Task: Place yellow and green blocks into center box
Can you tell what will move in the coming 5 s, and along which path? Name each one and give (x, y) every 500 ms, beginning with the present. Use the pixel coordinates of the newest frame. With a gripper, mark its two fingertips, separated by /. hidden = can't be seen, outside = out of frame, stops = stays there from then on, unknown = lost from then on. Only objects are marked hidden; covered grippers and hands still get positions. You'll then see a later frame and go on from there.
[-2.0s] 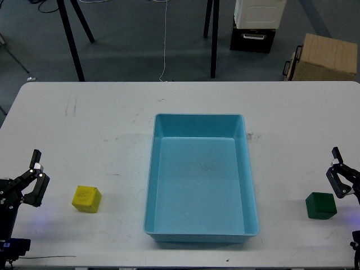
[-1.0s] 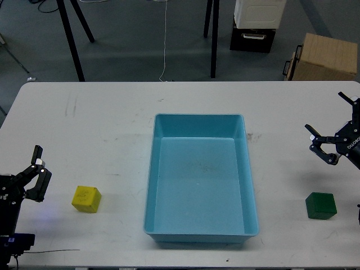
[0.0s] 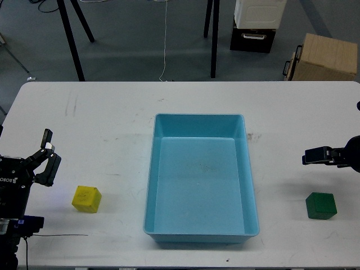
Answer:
green block: (321, 206) (322, 206) (322, 206) (306, 184) (248, 153) (220, 167) (192, 182) (186, 186) stops
robot's left gripper: (5, 126)/(51, 132) (8, 128)/(53, 135) (9, 130)/(54, 136) (9, 131)/(54, 137) (22, 131)/(65, 139) (22, 130)/(65, 138) (21, 124)/(65, 133) (20, 110)/(65, 119) (21, 105)/(65, 115) (15, 109)/(60, 118) (5, 103)/(51, 113)
robot's right gripper: (304, 159)/(336, 163) (312, 204)/(345, 205) (303, 212)/(334, 214) (313, 205)/(313, 205) (239, 149)/(239, 149) (191, 161)/(219, 171) (215, 98)/(236, 121) (288, 8)/(278, 51) outside outside/(346, 96) outside/(346, 130)

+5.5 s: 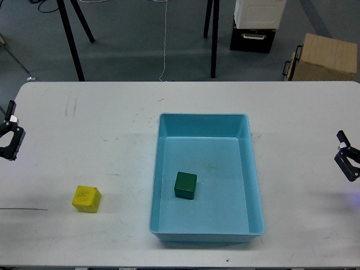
yellow block: (87, 199) (87, 199) (87, 199) (87, 199) (87, 199) (87, 199) (87, 199) (87, 199) (95, 172) (141, 120) (201, 148)
robot's left gripper: outside/(21, 106) (2, 77)/(22, 117) (46, 97)/(31, 126) (78, 125)/(47, 136) (83, 177)/(49, 177) (83, 197)/(51, 196) (94, 194)/(63, 191) (92, 198)/(77, 197) (82, 192)/(82, 192) (137, 107)/(137, 107) (204, 158)/(197, 154)
robot's right gripper: outside/(347, 130) outside/(340, 123) outside/(336, 123) outside/(334, 122) outside/(333, 124) outside/(334, 125) outside/(335, 125) outside/(335, 125) outside/(336, 125) outside/(337, 125) outside/(339, 125)

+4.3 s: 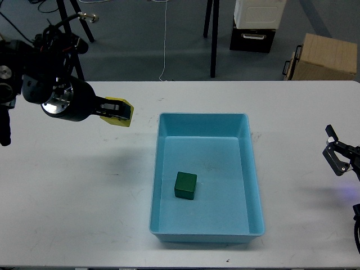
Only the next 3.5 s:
yellow block: (117, 112) (193, 137) (218, 171) (234, 206) (237, 213) stops
robot's left gripper: (106, 117)/(106, 117) (192, 137)/(190, 137) (229, 177)/(204, 161) (239, 134)/(210, 127) outside outside outside/(12, 130) outside/(41, 155)
robot's right gripper: outside/(336, 125) outside/(338, 125) outside/(339, 125) outside/(338, 125) outside/(332, 117) outside/(336, 117) outside/(343, 142) outside/(334, 150)

